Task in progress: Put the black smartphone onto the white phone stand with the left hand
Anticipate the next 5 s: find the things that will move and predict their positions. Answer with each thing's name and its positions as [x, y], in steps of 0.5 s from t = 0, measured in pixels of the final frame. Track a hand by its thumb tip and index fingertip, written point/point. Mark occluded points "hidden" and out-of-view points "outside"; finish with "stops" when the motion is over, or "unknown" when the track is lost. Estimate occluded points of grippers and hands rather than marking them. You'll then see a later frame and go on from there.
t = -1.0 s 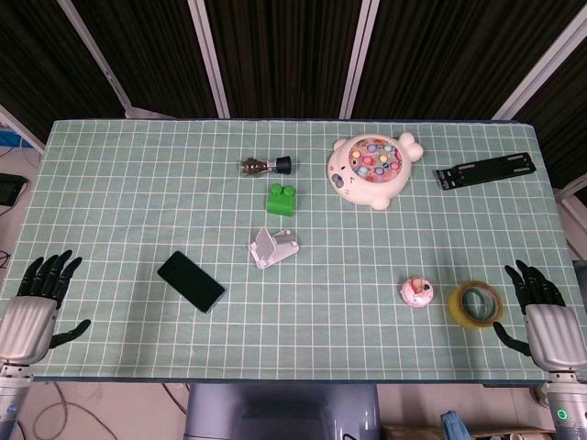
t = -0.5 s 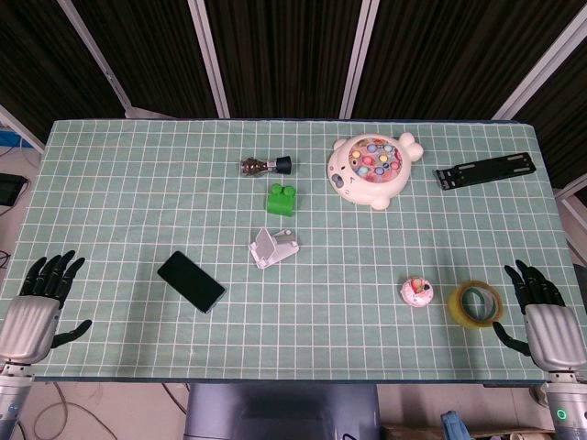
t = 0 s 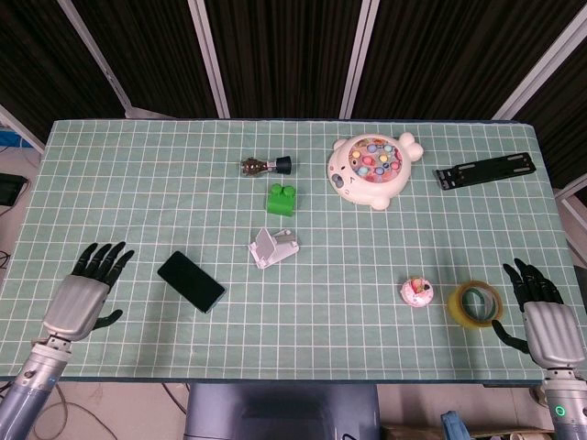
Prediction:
black smartphone: [191, 281] [191, 281] [191, 281] [191, 281] [190, 283] [191, 279] [197, 267] [220, 251] [252, 238] [259, 234] [260, 236]
left robot hand: [121, 312]/[133, 252] [151, 297]/[181, 247] [168, 299]/[196, 258] [175, 298]/[204, 264] [177, 297]/[205, 267] [182, 293]/[205, 262] [192, 284]/[209, 249] [224, 270]/[229, 233] [258, 259]/[252, 223] [266, 254]/[257, 221] [267, 257]/[257, 225]

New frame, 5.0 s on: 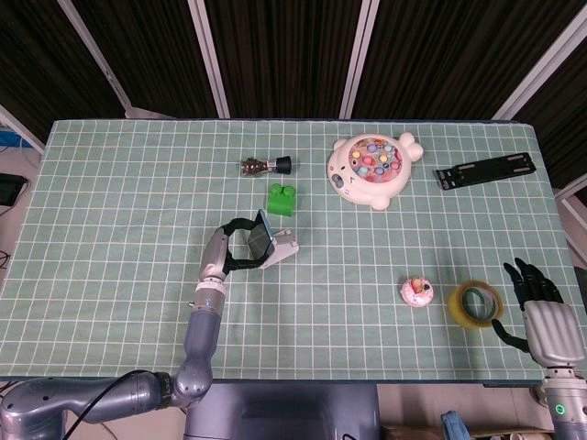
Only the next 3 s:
left robot hand: [267, 257]/[257, 225] [269, 258]/[260, 227] [268, 258]/[259, 226] [266, 258]/[257, 226] [265, 259]/[254, 225] [262, 258]/[246, 214] [261, 261]/[242, 211]

